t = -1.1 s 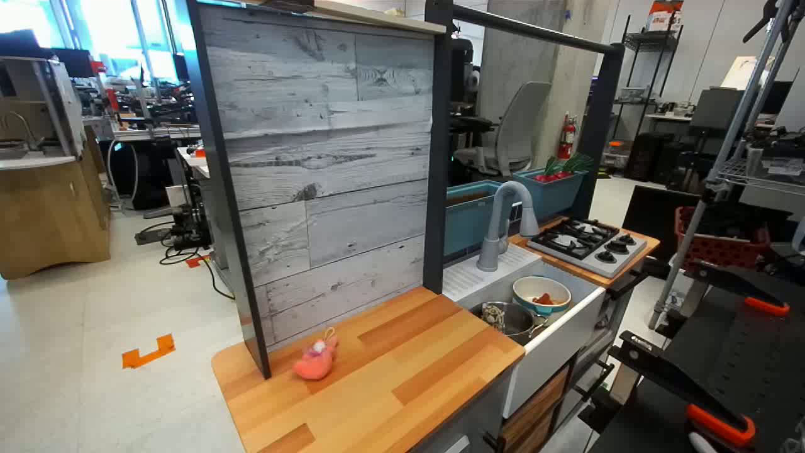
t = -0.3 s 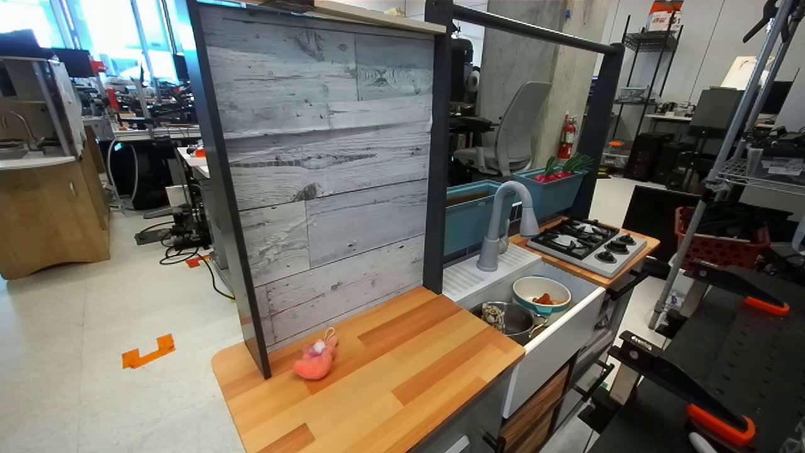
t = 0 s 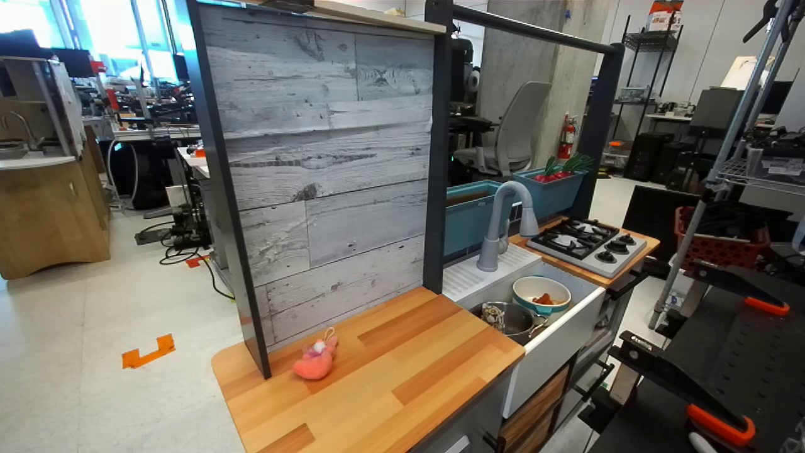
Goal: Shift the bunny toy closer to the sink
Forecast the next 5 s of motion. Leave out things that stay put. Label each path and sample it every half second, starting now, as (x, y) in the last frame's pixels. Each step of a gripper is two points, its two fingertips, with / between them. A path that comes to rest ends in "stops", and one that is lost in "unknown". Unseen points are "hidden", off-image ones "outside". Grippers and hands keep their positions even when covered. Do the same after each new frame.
gripper: outside (712, 30)/(670, 4) (585, 131)/(546, 131) (478, 208)/(437, 230) (405, 262)/(359, 296) (371, 284)/(318, 318) (373, 311)/(324, 347) (357, 333)/(305, 370) (346, 348)/(294, 387) (337, 350)/(294, 386) (331, 353)/(318, 366)

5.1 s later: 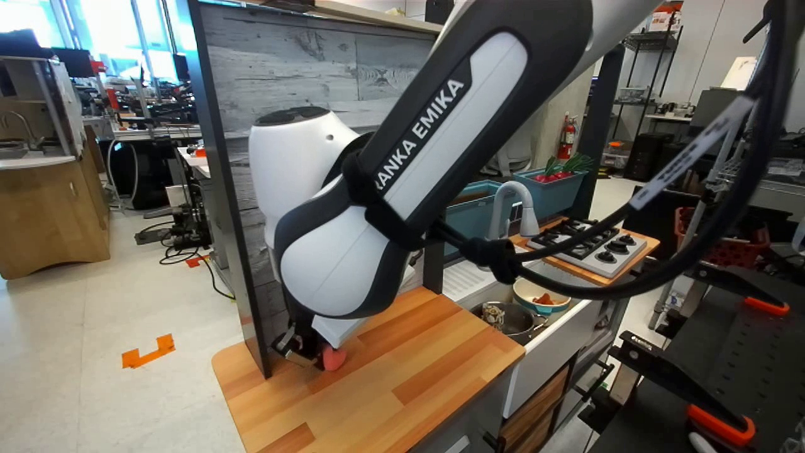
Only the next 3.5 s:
pink plush bunny toy: (328, 352) (328, 342) (335, 333) (393, 336) (451, 340) (494, 342) (481, 341) (473, 342)
gripper: (330, 353)/(320, 363) (307, 342)/(300, 348) (343, 338)/(334, 345) (435, 321)/(428, 327) (499, 337)/(493, 342) (498, 347)/(493, 352) (483, 329)/(462, 349) (446, 301)/(403, 331)

